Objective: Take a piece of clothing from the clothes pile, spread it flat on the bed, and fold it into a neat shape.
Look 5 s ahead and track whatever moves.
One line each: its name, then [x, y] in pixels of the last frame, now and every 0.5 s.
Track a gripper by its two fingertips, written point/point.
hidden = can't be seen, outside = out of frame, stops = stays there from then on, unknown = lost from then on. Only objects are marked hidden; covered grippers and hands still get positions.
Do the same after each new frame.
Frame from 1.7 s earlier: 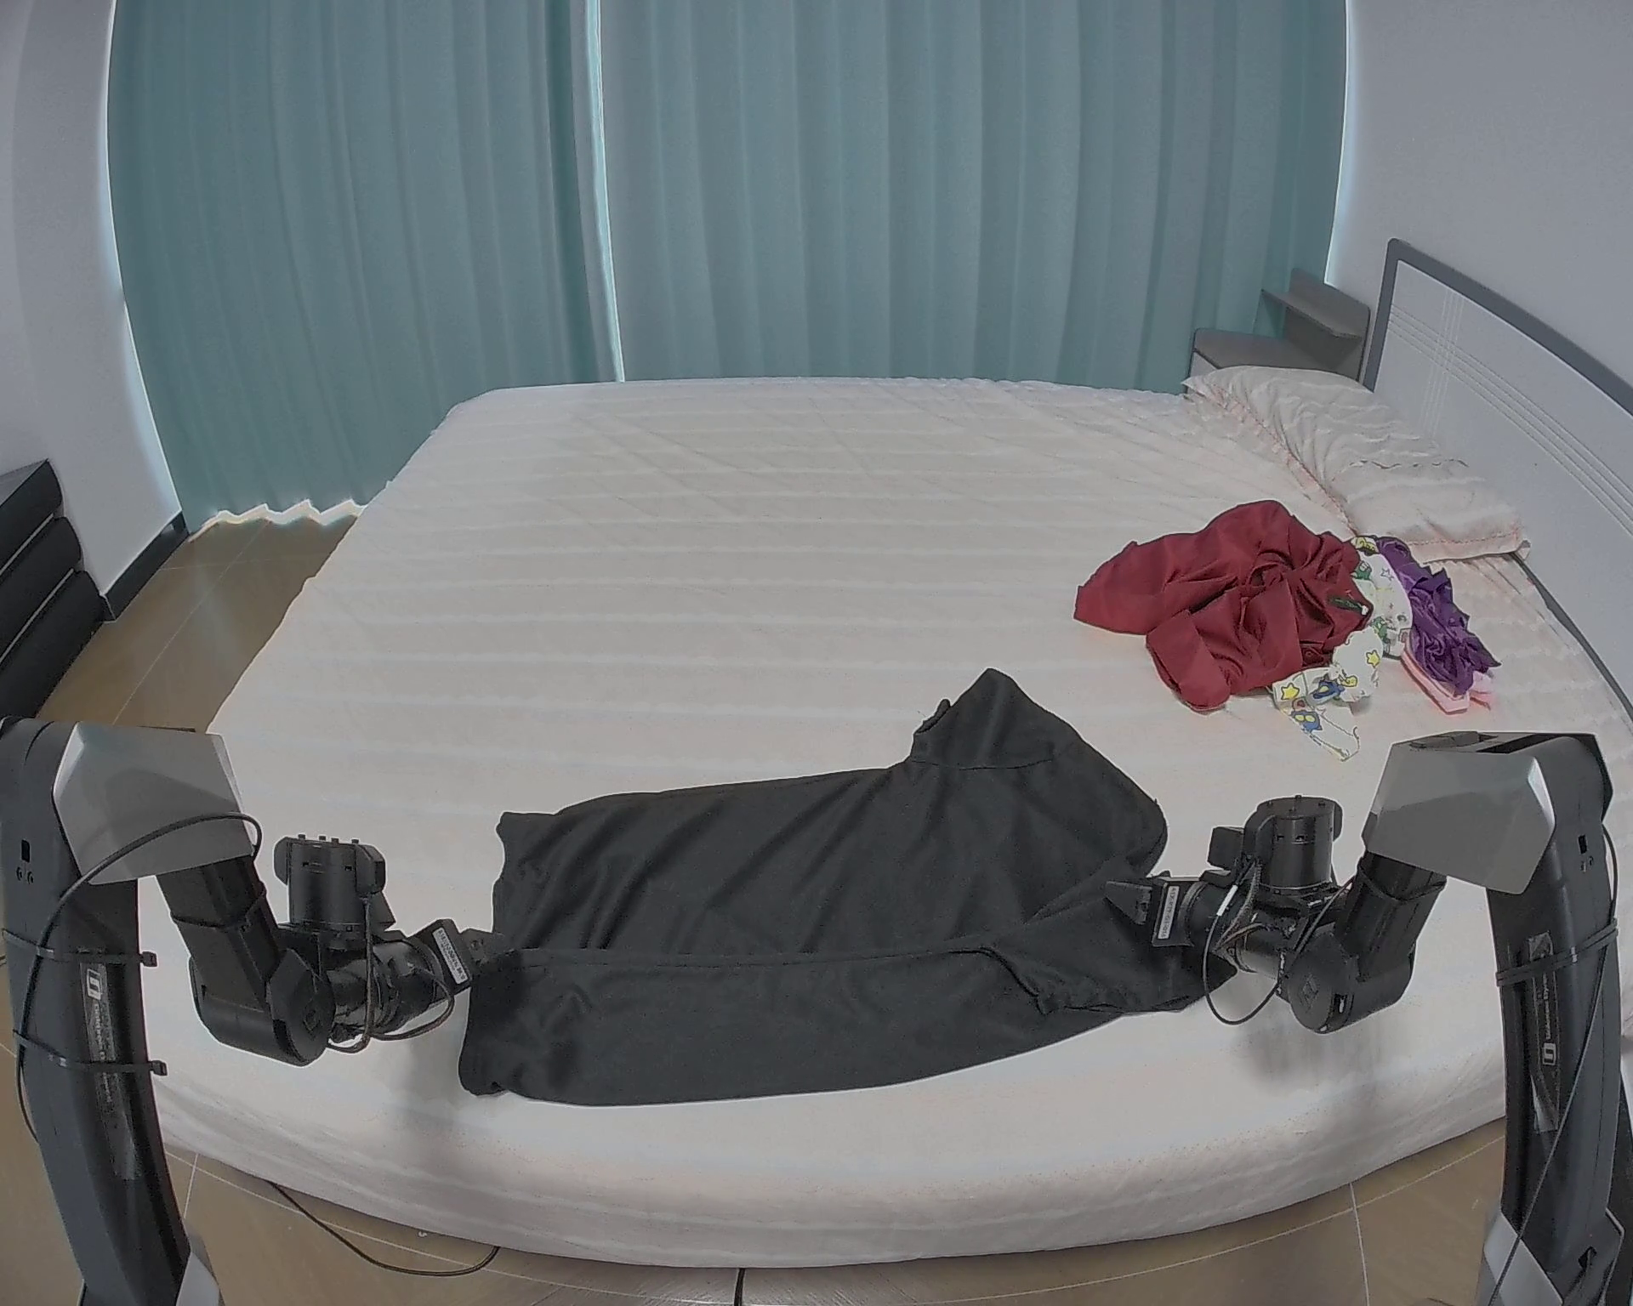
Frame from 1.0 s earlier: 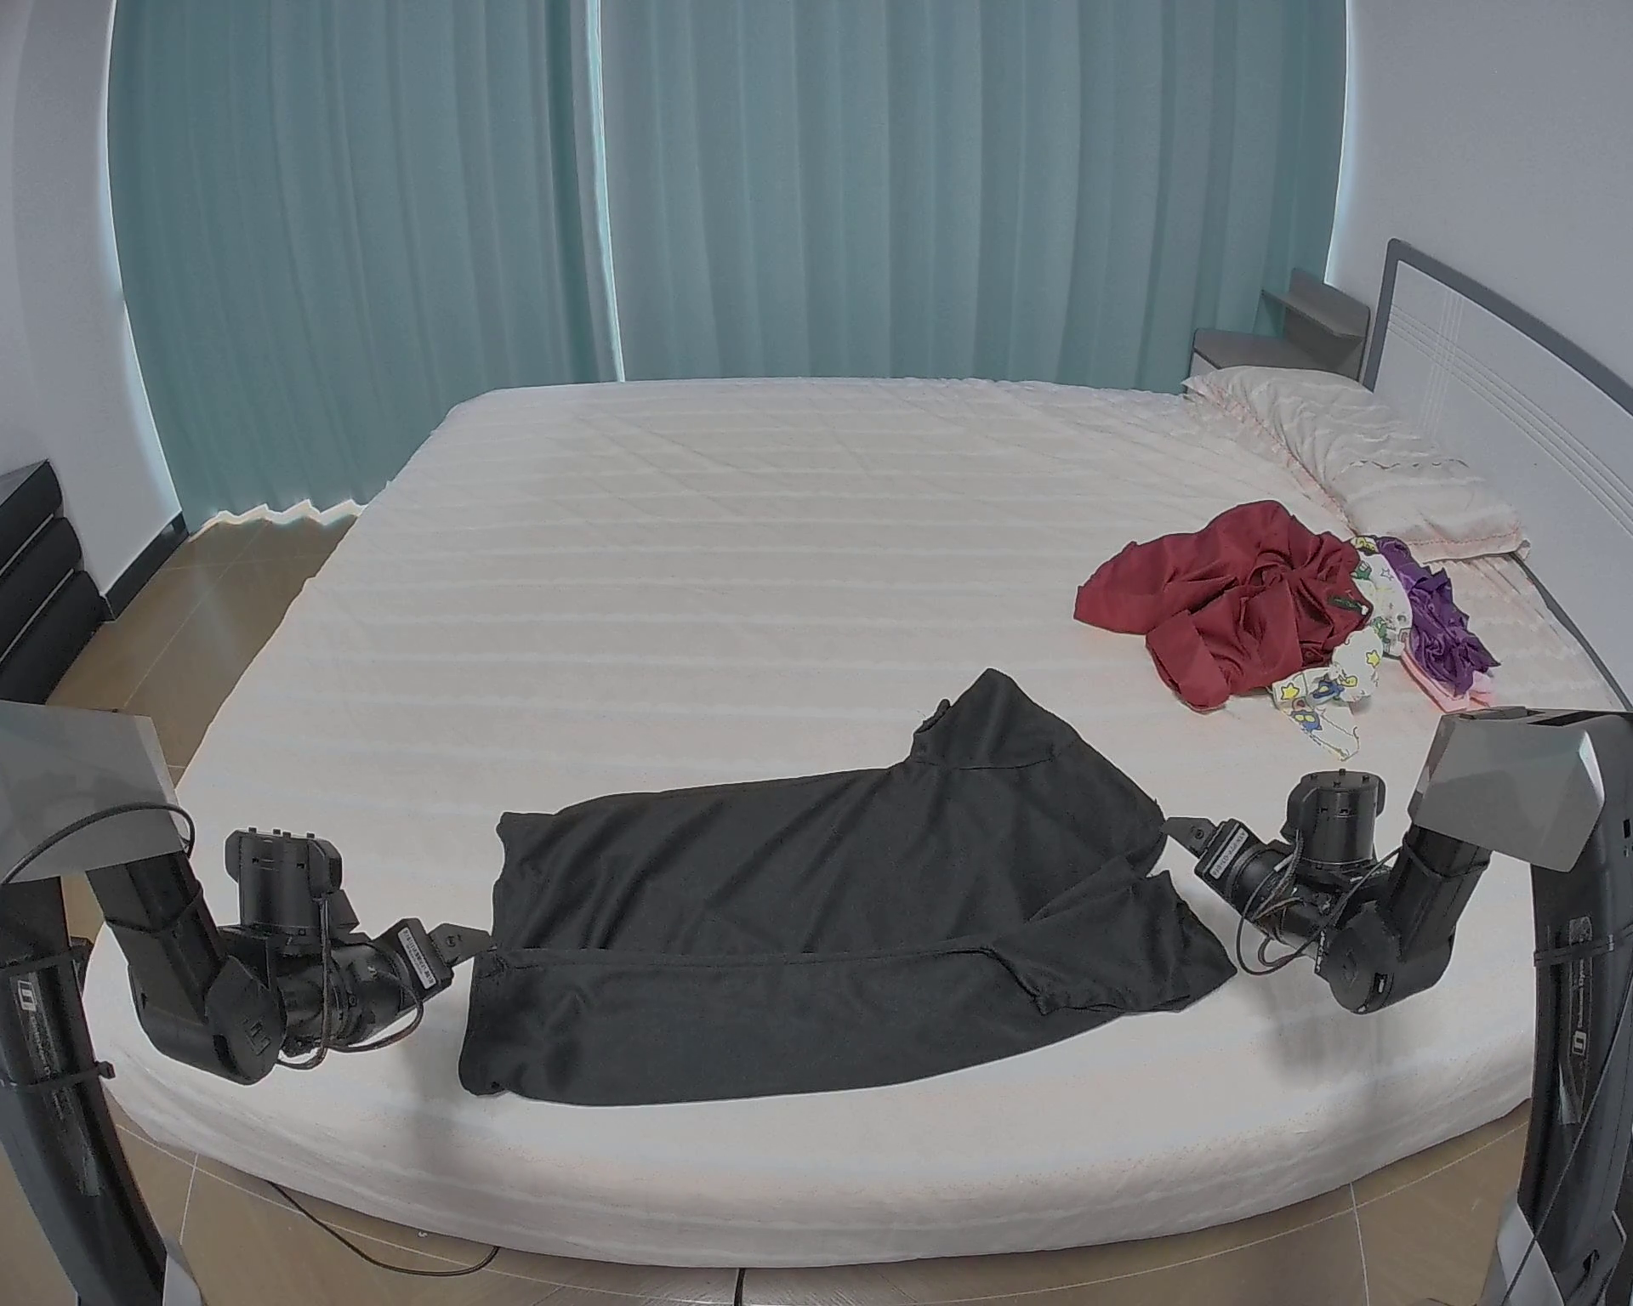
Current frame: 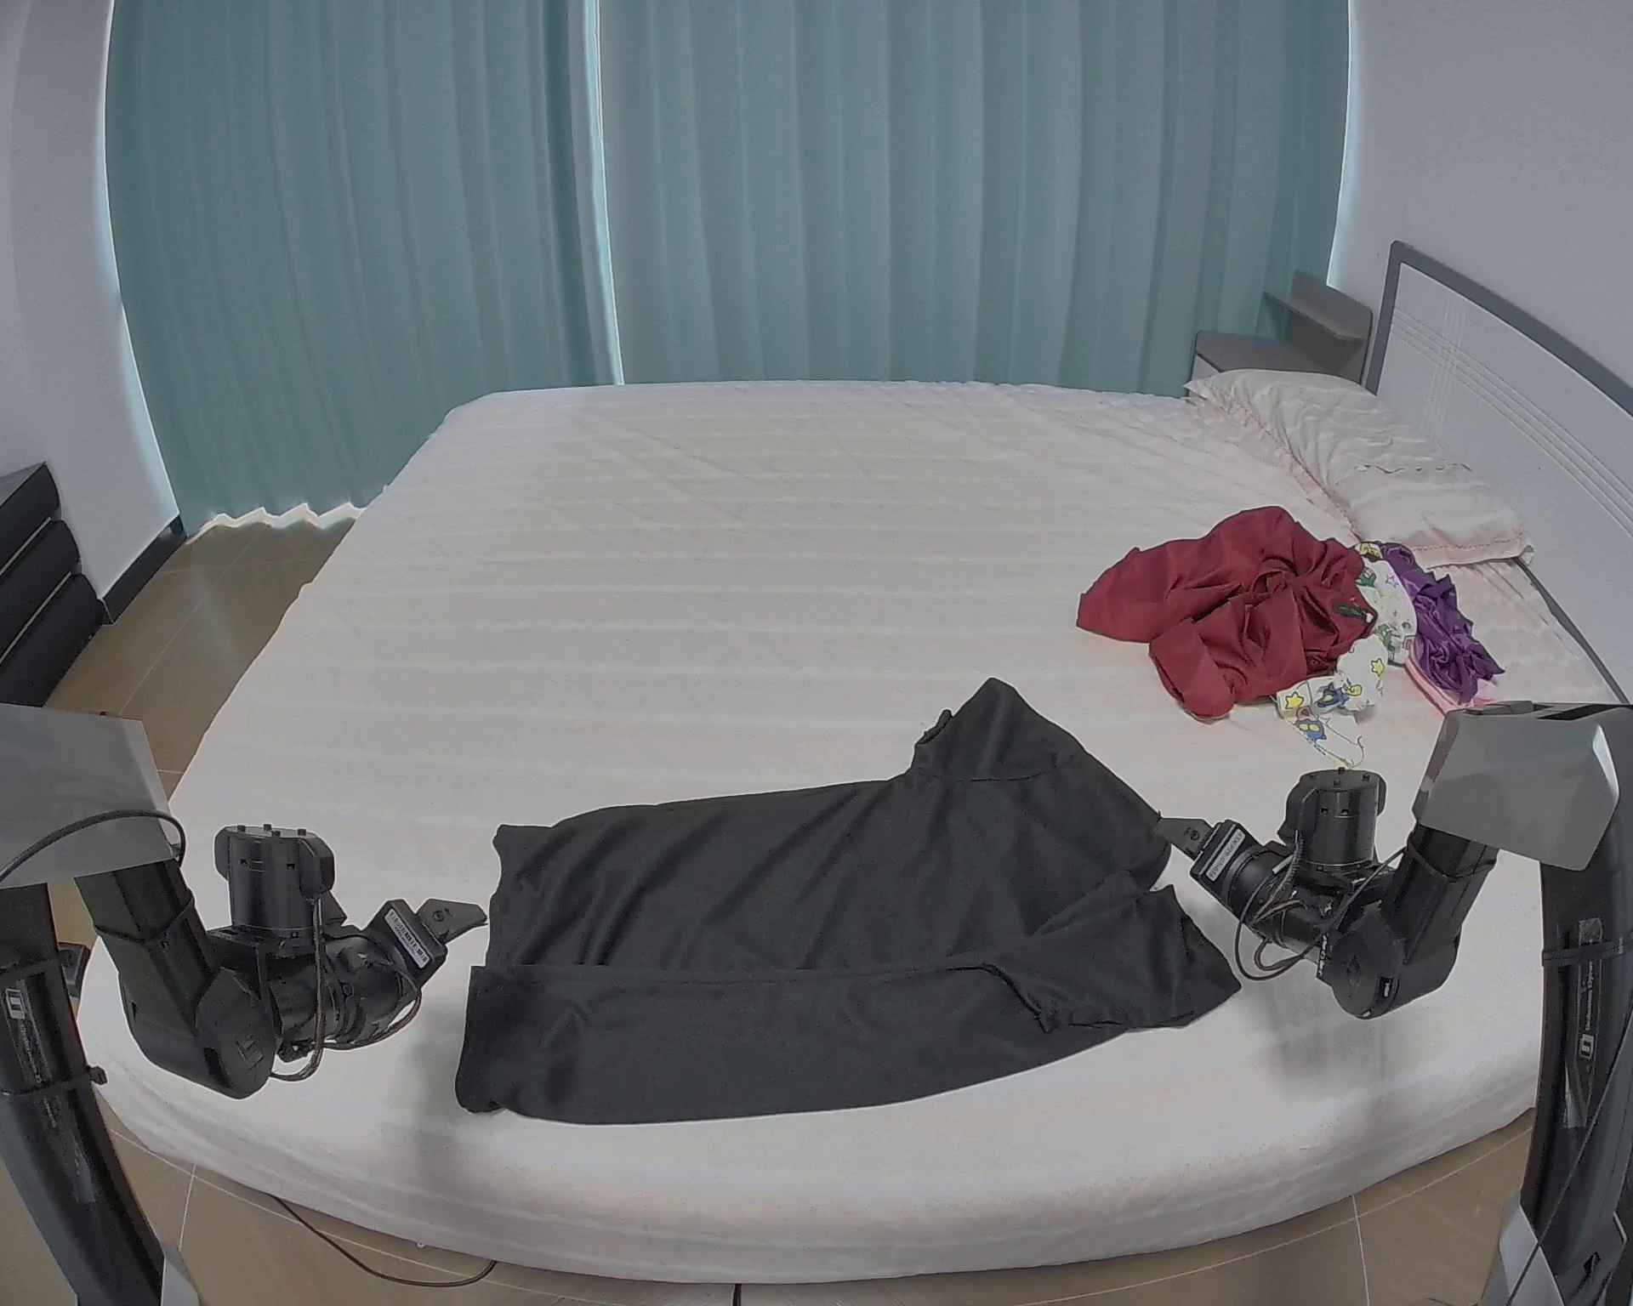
black T-shirt: [850, 934] [853, 1010] [834, 1042] [813, 1047] stops
robot's left gripper: [414, 990]/[480, 917] [413, 991]/[478, 919] [415, 998]/[479, 924] [388, 960]/[447, 883] [383, 954]/[441, 883] [410, 965]/[472, 899] [426, 959]/[463, 926] [438, 915]/[442, 912] [440, 926]/[443, 923] [437, 938]/[441, 935] [436, 939]/[439, 936]
robot's right gripper: [1166, 825]/[1228, 883] [1165, 826]/[1228, 884] [1165, 826]/[1228, 883] [1161, 830]/[1225, 887] [1154, 836]/[1219, 892] [1150, 837]/[1215, 893] [1150, 839]/[1215, 896] [1144, 843]/[1211, 896] [1077, 806]/[1157, 834] [1006, 808]/[1089, 817] [982, 820]/[1061, 827]

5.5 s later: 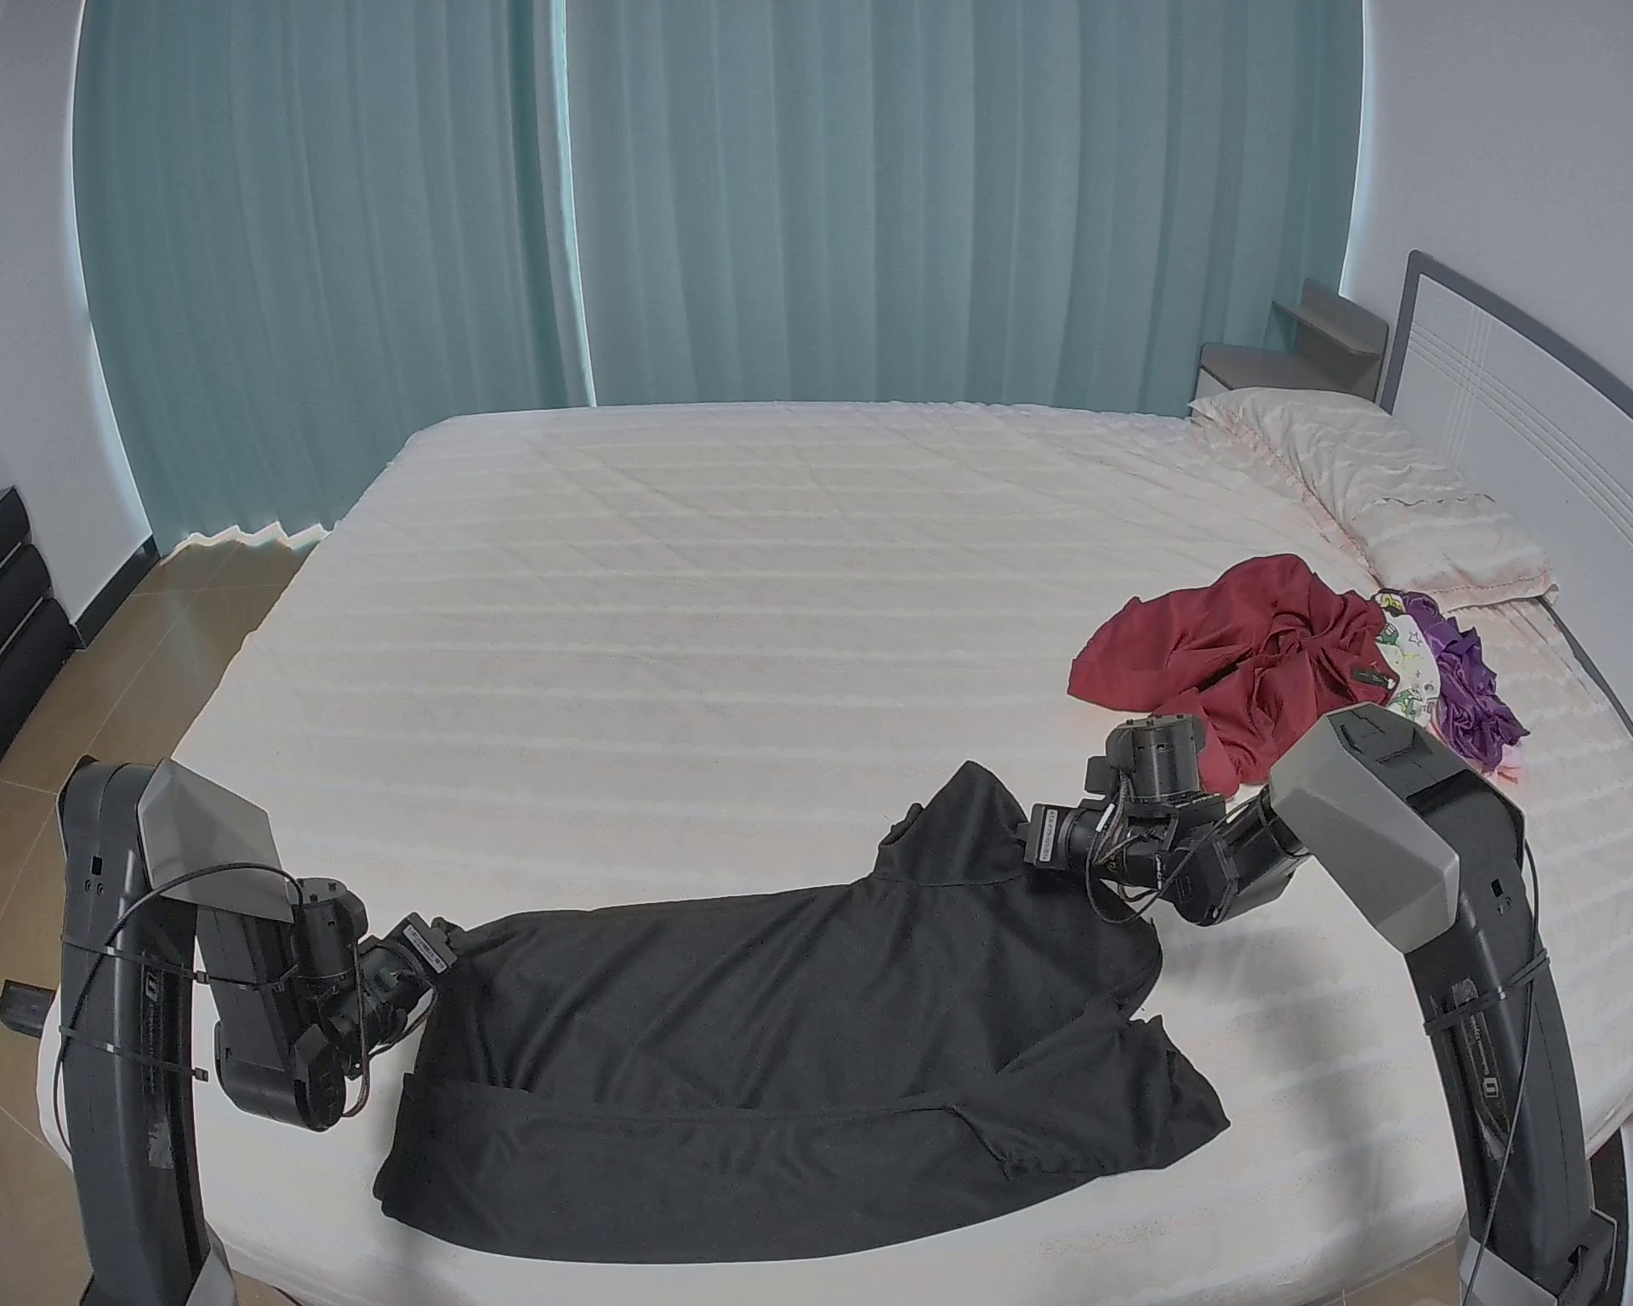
black T-shirt: [811, 1048] [806, 1036] [801, 1023] [791, 1023] [788, 1013] [787, 1016] [786, 1020] [786, 1031] [791, 1053] [798, 1083] [801, 1096]
robot's left gripper: [435, 938]/[438, 935] [418, 908]/[421, 905] [398, 890]/[401, 886] [377, 873]/[380, 870] [373, 872]/[376, 869] [366, 885]/[369, 881] [359, 867]/[362, 863] [356, 868]/[360, 865] [355, 940]/[359, 938] [370, 1039]/[374, 1037] [339, 1123]/[426, 1099]
robot's right gripper: [1024, 827]/[1029, 828] [1055, 790]/[1059, 791] [1077, 760]/[1081, 762] [1059, 782]/[1063, 783] [1083, 767]/[1088, 768] [1094, 791]/[1098, 792] [1119, 800]/[1123, 801] [1125, 809]/[1129, 810] [1142, 868]/[1147, 869] [1153, 972]/[1157, 973] [1116, 1009]/[1196, 1007]

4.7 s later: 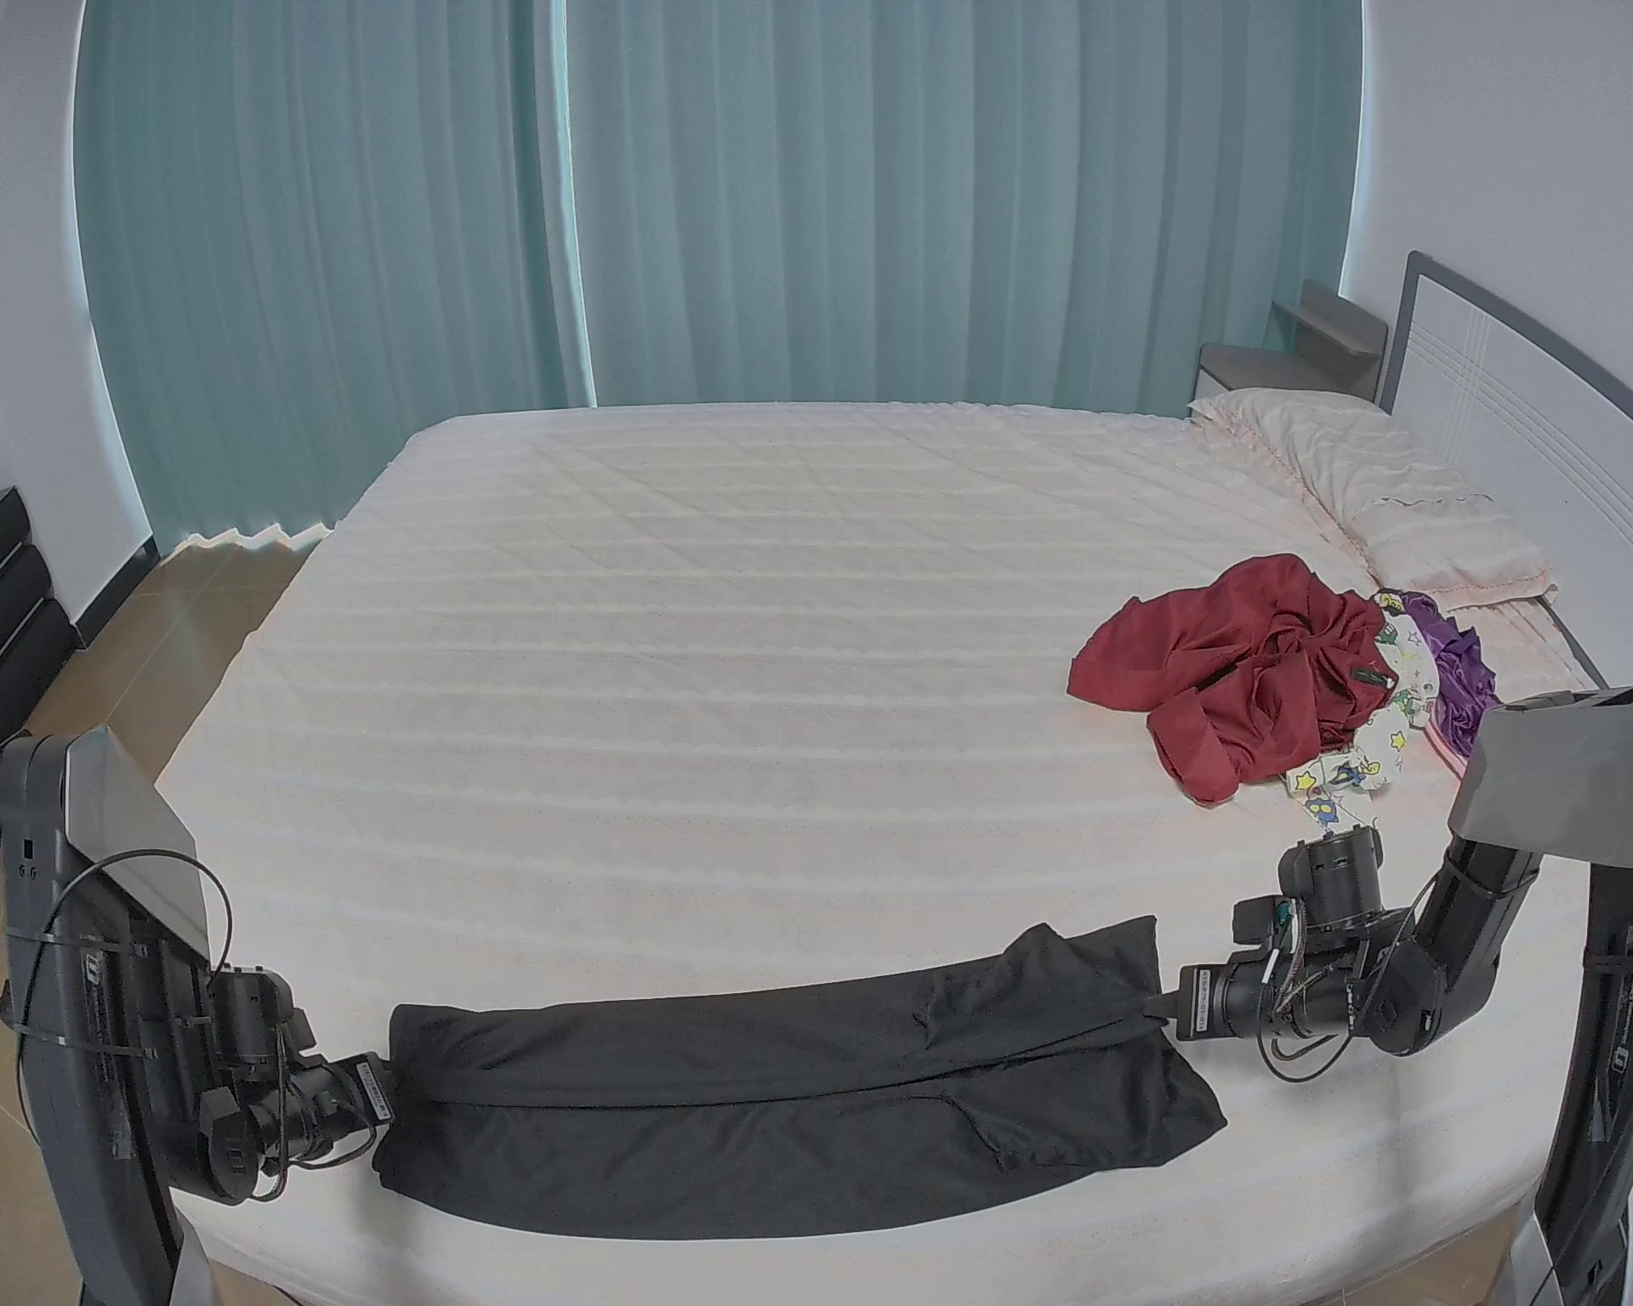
robot's left gripper: [375, 1083]/[388, 1079] [315, 1116]/[397, 1084] [351, 1077]/[405, 1010] [394, 1059]/[441, 983] [395, 1065]/[443, 990] stops
robot's right gripper: [1150, 1000]/[1157, 1000] [1129, 972]/[1212, 976] [1067, 917]/[1156, 929] [1022, 977]/[1115, 986] [1087, 1009]/[1092, 1009] [1077, 1022]/[1140, 1029] [1029, 960]/[1123, 973] [1037, 966]/[1070, 972] [1075, 956]/[1080, 957] [1057, 946]/[1117, 960] [964, 921]/[1062, 923]

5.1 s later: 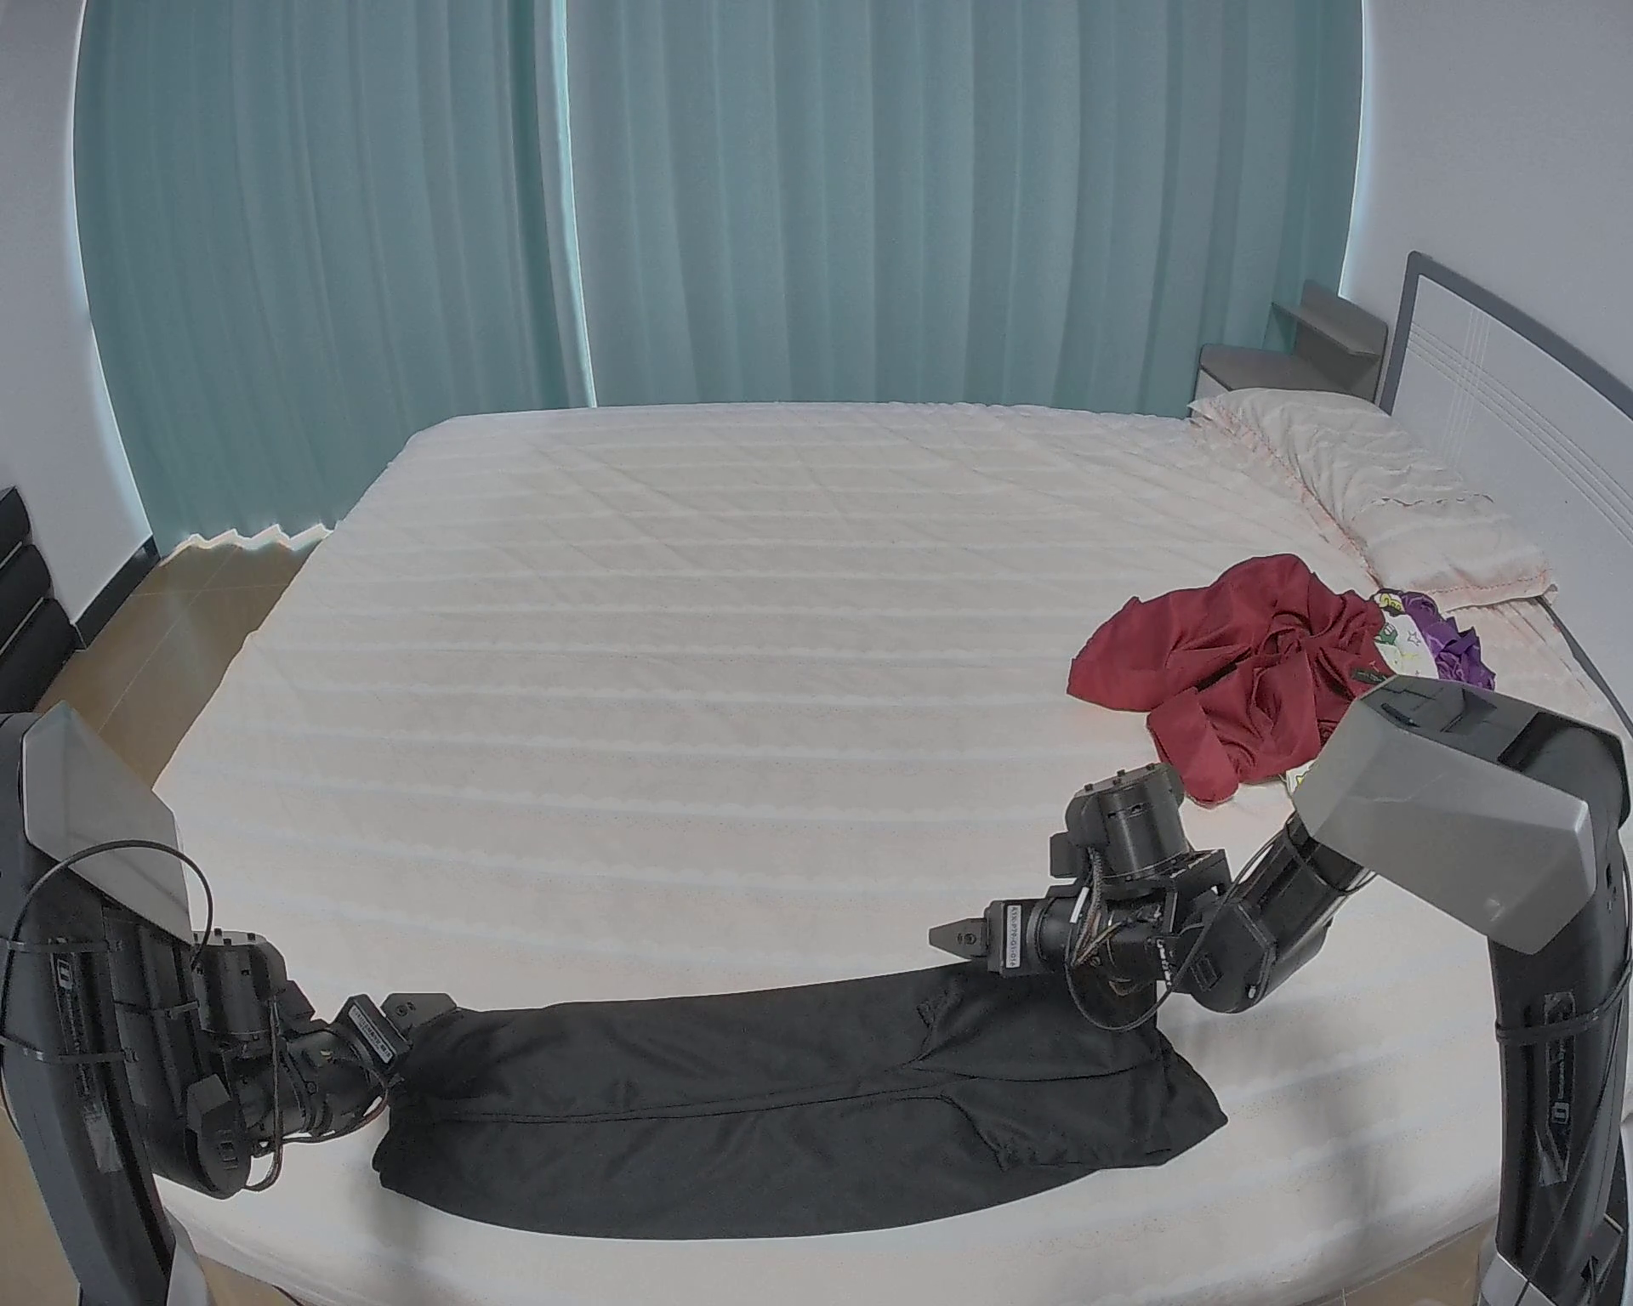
robot's right gripper: [940, 929]/[1040, 925] [902, 971]/[1001, 950] [951, 954]/[957, 953] [945, 947]/[952, 945] [903, 980]/[1004, 955] [947, 972]/[952, 970] [925, 942]/[930, 941] [873, 945]/[978, 919] [978, 934]/[1080, 924] [988, 969]/[1088, 960] [1040, 968]/[1046, 967]

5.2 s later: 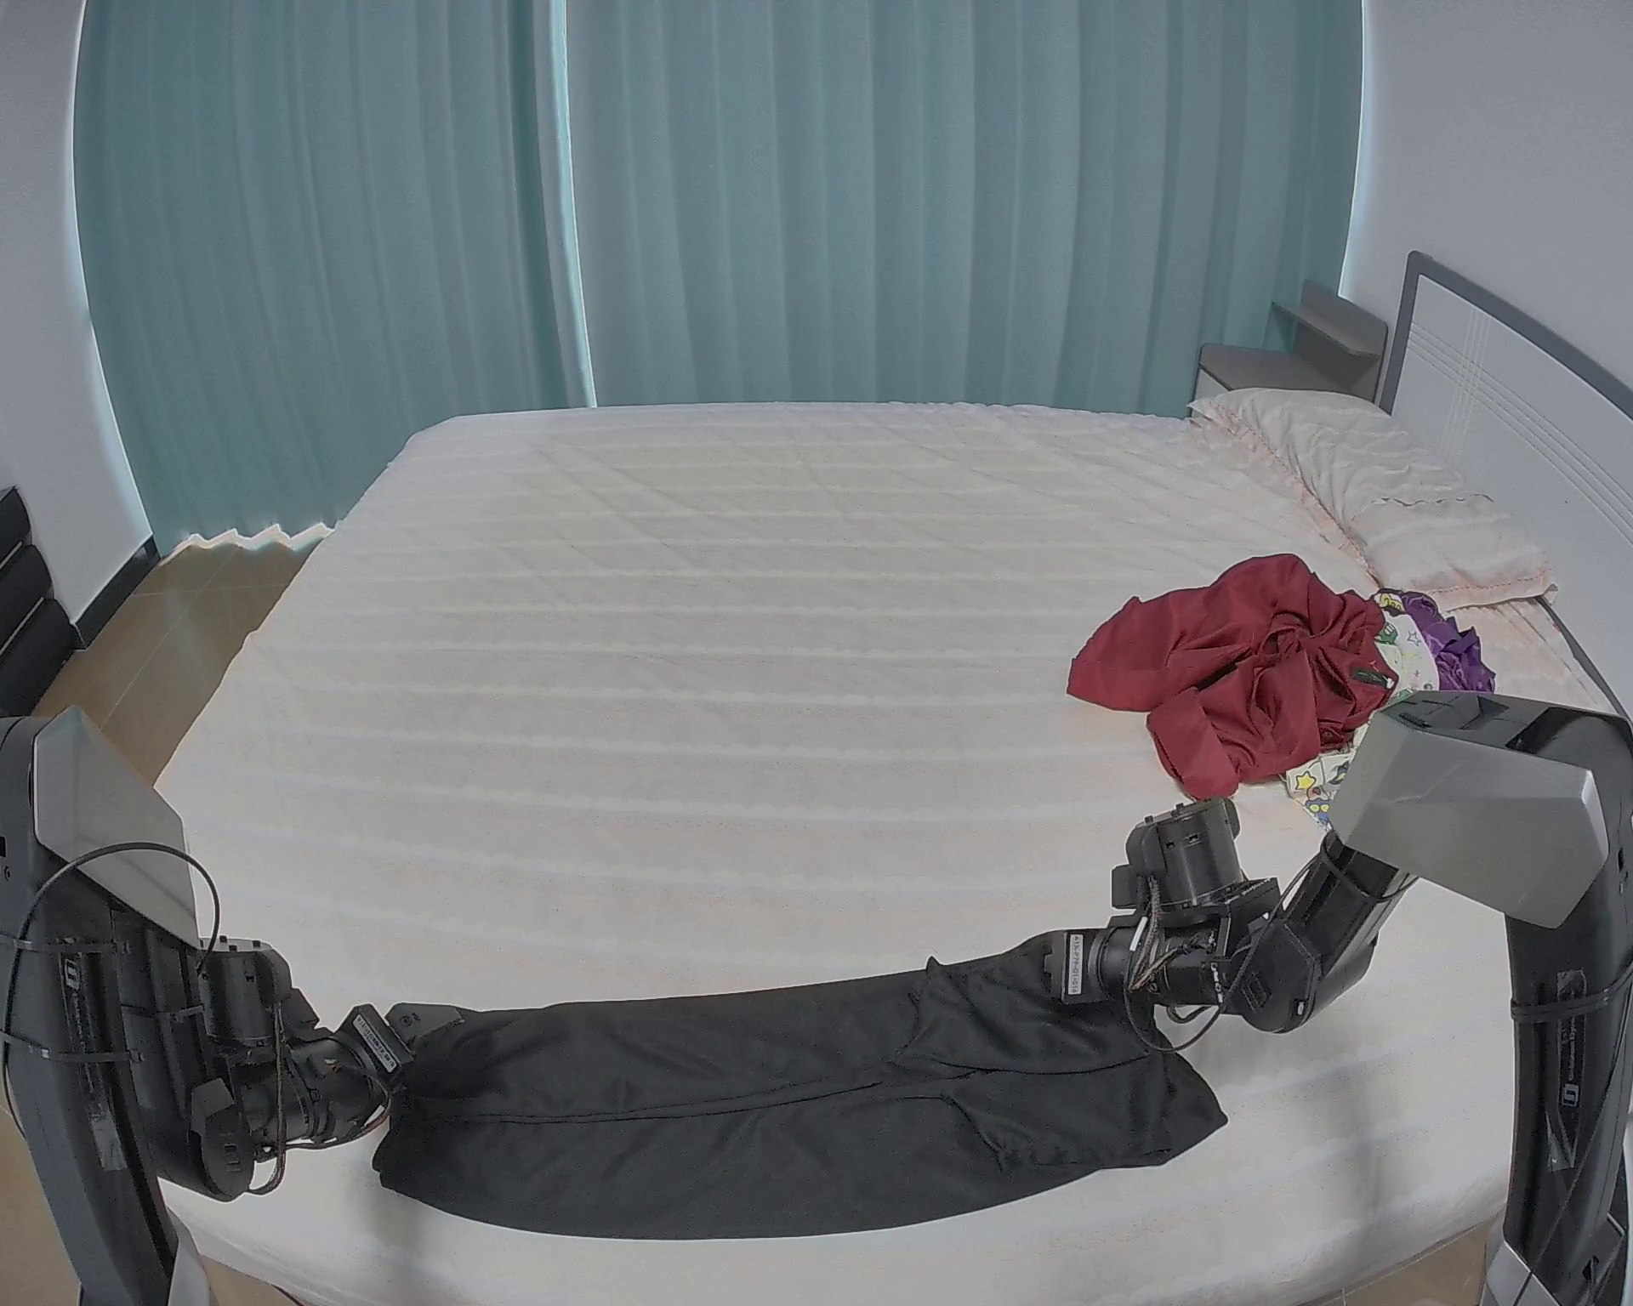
black T-shirt: [801, 1094] [801, 1094] [801, 1094] [801, 1094] [804, 1056] [804, 1053] stops
robot's left gripper: [396, 1084]/[453, 1017] [396, 1084]/[452, 1017] [394, 1086]/[451, 1019] [369, 1088]/[424, 1017] [367, 1083]/[424, 1013] [380, 1074]/[452, 1017] [409, 1024]/[413, 1020] [402, 992]/[406, 989] [393, 983]/[397, 980] [365, 916]/[368, 912] [358, 951]/[362, 947]
robot's right gripper: [1051, 959]/[1056, 959] [1066, 946]/[1071, 946] [1041, 934]/[1126, 937] [1074, 925]/[1162, 968] [1081, 944]/[1165, 987] [1082, 948]/[1166, 989] [1095, 958]/[1182, 994] [1070, 939]/[1155, 973] [1107, 947]/[1112, 949] [1108, 867]/[1112, 869] [1119, 888]/[1124, 890]

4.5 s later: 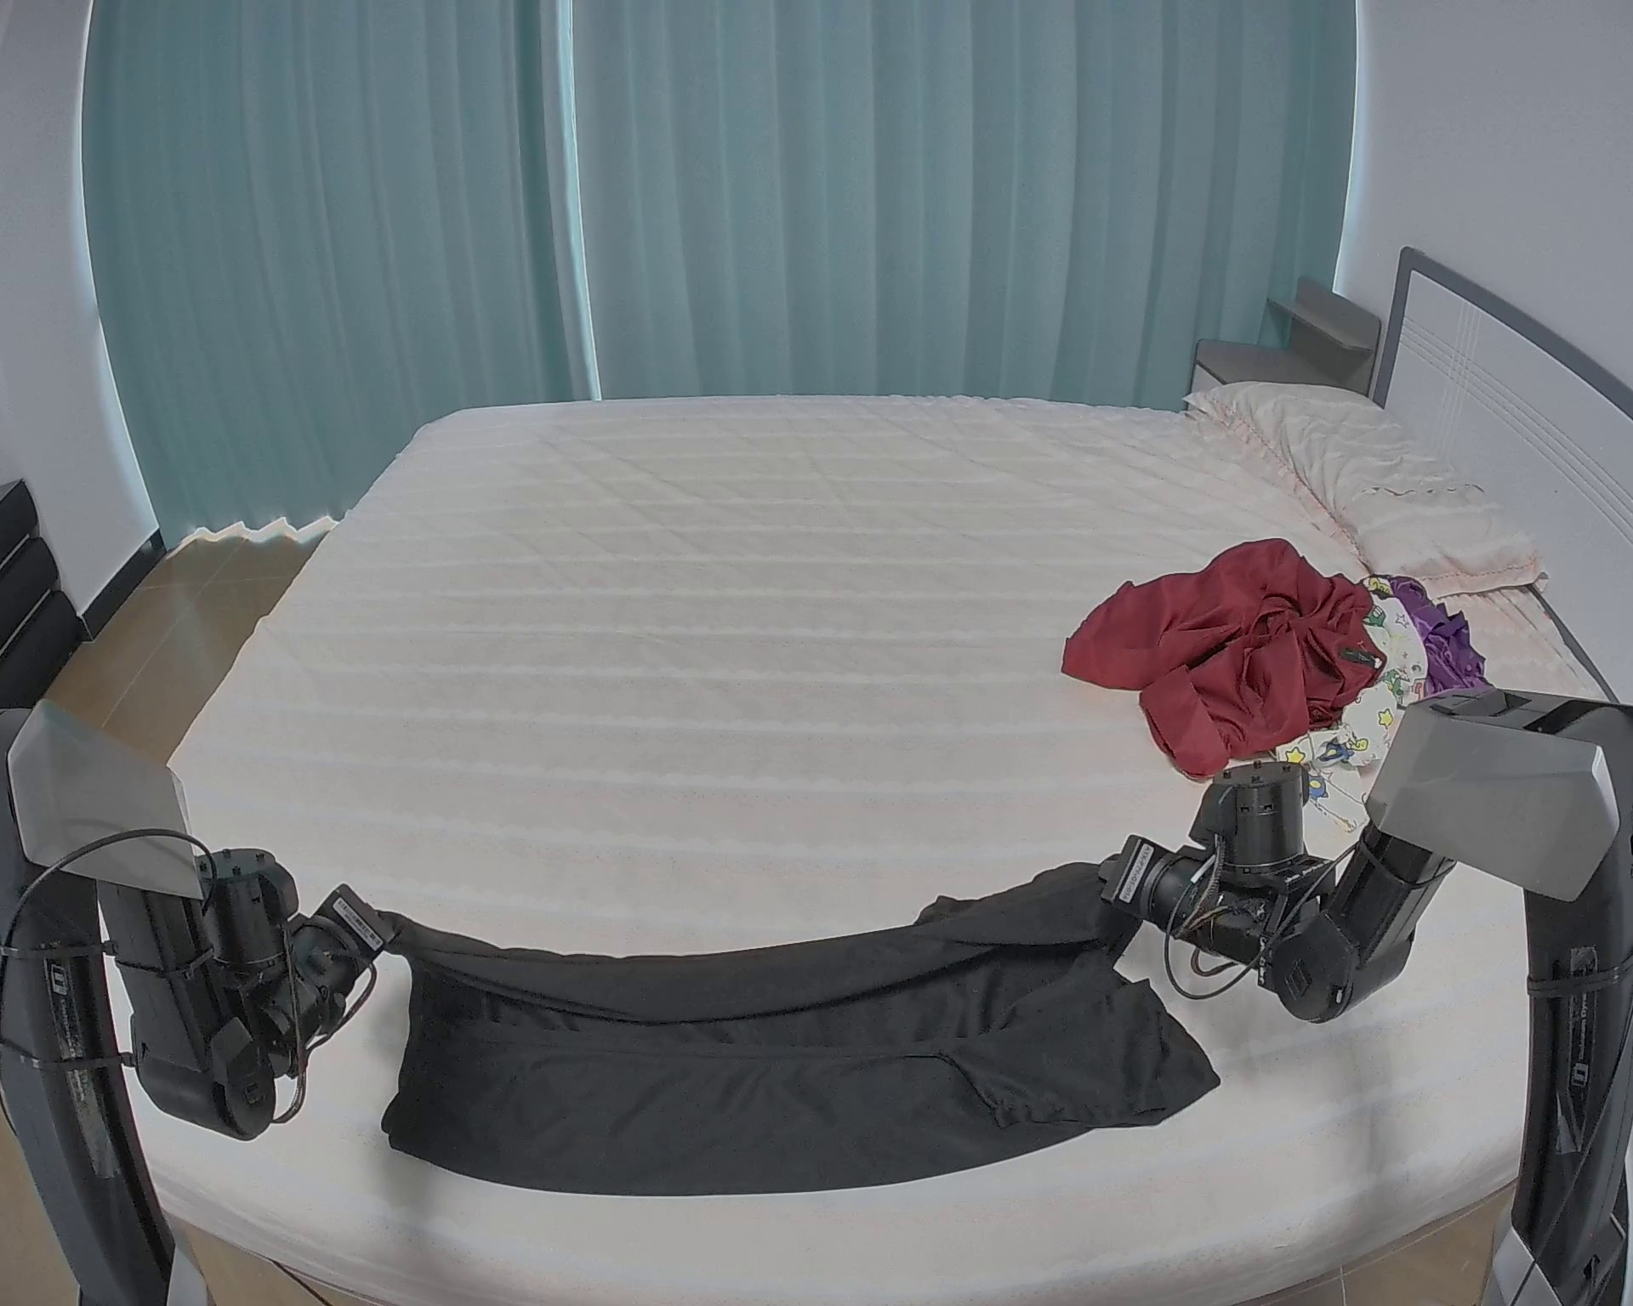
robot's left gripper: [365, 916]/[368, 912] [358, 951]/[362, 947] [383, 1037]/[388, 1035] [342, 1074]/[418, 1024] [363, 1042]/[439, 1010] [387, 1041]/[469, 1023] [393, 1059]/[481, 1055] [412, 1057]/[494, 1055] [444, 1060]/[450, 1060] [413, 1059]/[425, 1058] [371, 1076]/[457, 1069]
robot's right gripper: [1108, 867]/[1112, 869] [1119, 888]/[1124, 890] [1127, 951]/[1132, 953] [1103, 931]/[1186, 963] [1128, 915]/[1208, 951] [1121, 924]/[1203, 959] stops

